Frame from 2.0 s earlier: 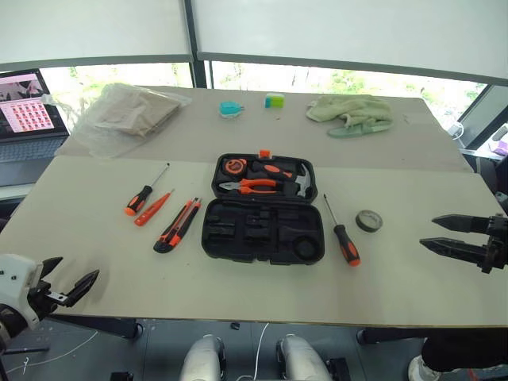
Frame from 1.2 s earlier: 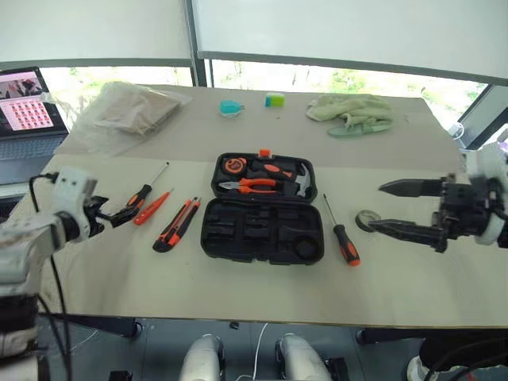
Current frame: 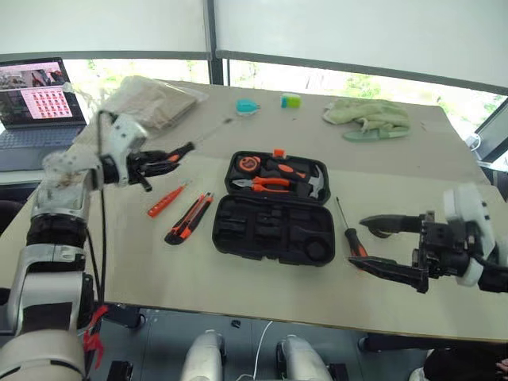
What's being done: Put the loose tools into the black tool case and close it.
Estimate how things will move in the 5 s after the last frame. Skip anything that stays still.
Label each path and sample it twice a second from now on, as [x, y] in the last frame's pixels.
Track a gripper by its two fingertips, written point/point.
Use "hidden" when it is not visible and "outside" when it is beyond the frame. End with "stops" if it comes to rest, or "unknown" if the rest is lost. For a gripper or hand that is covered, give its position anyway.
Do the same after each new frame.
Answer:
orange and black screwdriver: [189, 147] [267, 200] [271, 205] [267, 205] [262, 206] [263, 205] [264, 205] [263, 205] [256, 205] stops
black tape roll: [381, 225] [375, 223] [377, 224] [377, 223] [379, 224] [379, 224] [379, 224] [379, 224] [371, 221] stops
left gripper: [172, 155]/[179, 164] [249, 196]/[248, 202] [253, 202]/[250, 208] [250, 202]/[247, 209] [245, 202]/[242, 210] [257, 200]/[254, 208] [268, 200]/[266, 206] [268, 188]/[267, 199] [238, 188]/[229, 226] [247, 187]/[241, 225] [251, 185]/[247, 222]
right gripper: [359, 222]/[347, 259] [367, 227]/[351, 258] [371, 224]/[351, 257] [369, 223]/[349, 255] [364, 221]/[344, 253] [363, 222]/[344, 253] [364, 221]/[344, 252] [401, 236]/[373, 256] [475, 284]/[437, 296] [379, 251]/[351, 260] [371, 251]/[353, 255]

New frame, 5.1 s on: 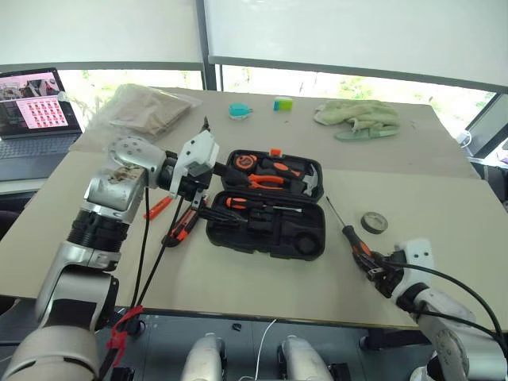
orange and black screwdriver: [351, 235] [374, 195] [332, 193] [297, 206] [283, 214] stops
left gripper: [252, 184]/[248, 221] [255, 189]/[249, 225] [235, 192]/[233, 229] [213, 194]/[215, 233] [204, 194]/[208, 232] [203, 192]/[208, 228] [198, 194]/[205, 229] [143, 203]/[161, 232] [106, 208]/[132, 231] [140, 194]/[160, 213] [154, 198]/[161, 204]
right gripper: [370, 252]/[354, 254] [397, 216]/[377, 220] [360, 201]/[346, 212] [325, 205]/[318, 218] [300, 200]/[296, 223] [278, 204]/[276, 211] [275, 207]/[274, 212] [310, 205]/[308, 228] [337, 203]/[334, 242] [332, 204]/[326, 248] [329, 202]/[321, 247]

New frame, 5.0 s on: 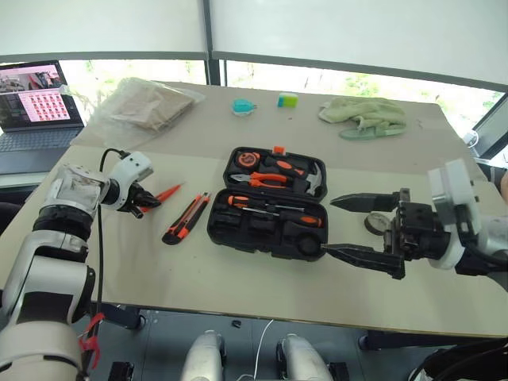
orange voltage tester pen: [160, 198] [199, 156] [249, 206] [247, 214] [242, 212] stops
left gripper: [154, 198]/[161, 204] [189, 157]/[194, 166] [238, 199]/[235, 210] [239, 208]/[238, 218] [234, 206]/[233, 216] [233, 197]/[230, 212] [240, 181]/[235, 206] [246, 189]/[243, 209] [250, 198]/[246, 213] [249, 203]/[244, 215] [246, 206]/[243, 215]
right gripper: [329, 202]/[321, 247] [360, 220]/[344, 254] [367, 227]/[347, 260] [368, 223]/[345, 256] [364, 217]/[341, 250] [359, 218]/[337, 251] [356, 221]/[334, 252] stops

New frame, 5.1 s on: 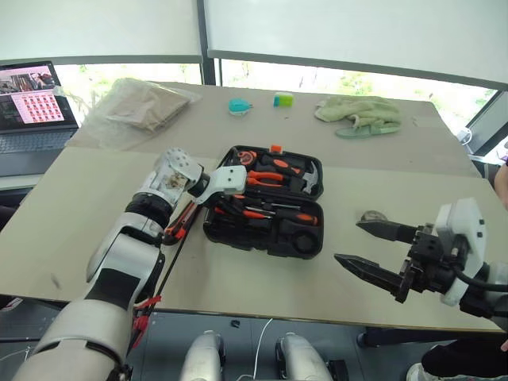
orange and black utility knife: [184, 220] [186, 219] [186, 219] [186, 219] [186, 219] [186, 219] [186, 219] [183, 220] [185, 220] [194, 212] [208, 192]
left gripper: [245, 207]/[242, 215] [244, 205]/[238, 221] [246, 205]/[242, 215] [250, 205]/[247, 210] [253, 204]/[250, 210] [252, 204]/[249, 209] [252, 204]/[249, 209] [240, 197]/[237, 208] [181, 201]/[187, 221] [140, 202]/[159, 225] [169, 187]/[183, 207]
right gripper: [356, 224]/[333, 255] [355, 224]/[333, 254] [355, 226]/[332, 256] [355, 228]/[332, 258] [355, 229]/[332, 259] [354, 229]/[331, 258] [354, 231]/[331, 260] [351, 228]/[329, 259] [340, 220]/[323, 253] [329, 218]/[316, 254] [331, 224]/[318, 260]

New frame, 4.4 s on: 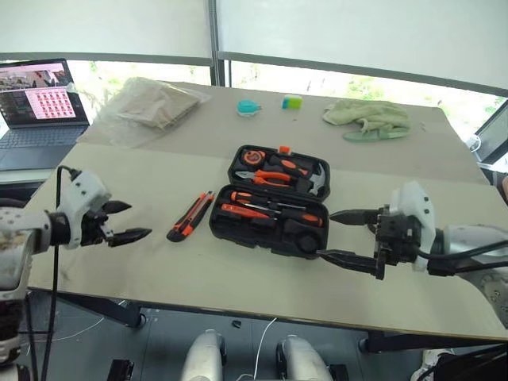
orange and black utility knife: [190, 217] [204, 197] [218, 177] [238, 194] [245, 211] [253, 228] [252, 231] [246, 233] stops
left gripper: [132, 206]/[152, 230] [161, 191]/[176, 212] [191, 176]/[200, 194] [226, 189]/[221, 210] [233, 202]/[229, 216] [241, 215]/[237, 222] [252, 219]/[247, 225] [240, 225]/[237, 230] [244, 226]/[240, 232] [244, 213]/[240, 231] [236, 164]/[233, 199]
right gripper: [329, 217]/[316, 252] [331, 222]/[317, 258] [333, 228]/[319, 264] [338, 233]/[322, 267] [340, 233]/[322, 266] [341, 233]/[321, 266] [341, 231]/[321, 264] [340, 232]/[319, 265] [338, 233]/[318, 264] [353, 237]/[331, 267] [447, 244]/[418, 268]

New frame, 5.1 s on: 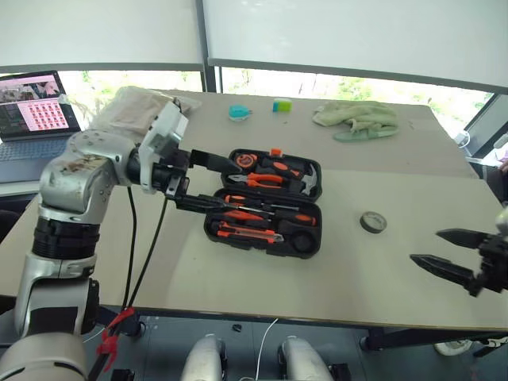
orange and black screwdriver: [255, 203] [257, 203] [259, 202] [260, 202] [263, 202] [261, 202] [261, 213] [261, 233] [258, 237] [257, 239] [254, 242]
orange and black screwdriver: [281, 215] [283, 215] [285, 214] [285, 215] [288, 215] [287, 215] [290, 224] [294, 241] [291, 246] [291, 251] [288, 257]
orange voltage tester pen: [239, 214] [241, 213] [243, 213] [243, 213] [246, 213] [244, 213] [246, 226] [248, 250] [245, 256] [243, 257] [237, 259]
orange and black utility knife: [246, 233] [248, 233] [249, 233] [250, 233] [252, 233] [251, 233] [255, 247] [261, 272] [257, 279] [253, 280] [246, 283]
black tape roll: [373, 222] [374, 222] [375, 222] [337, 227] [312, 242] [309, 242] [316, 251] [326, 268] [322, 274] [319, 280] [312, 291]
black tool case: [266, 204] [267, 204] [269, 203] [269, 203] [273, 203] [271, 203] [273, 212] [275, 230] [272, 235] [271, 237] [267, 242]
left gripper: [243, 170]/[239, 206] [246, 172]/[242, 210] [249, 173]/[245, 214] [244, 187]/[239, 228] [239, 197]/[235, 236] [225, 198]/[223, 218] [215, 217]/[214, 223] [211, 247]/[209, 252] [207, 246]/[205, 250] [212, 231]/[211, 236] [226, 212]/[224, 217]
right gripper: [436, 233]/[410, 256] [408, 227]/[390, 242] [381, 220]/[371, 229] [335, 227]/[329, 235] [305, 237]/[300, 258] [322, 227]/[320, 241] [340, 231]/[339, 235] [343, 260]/[342, 265] [341, 271]/[340, 276] [336, 259]/[336, 264] [335, 238]/[336, 242]

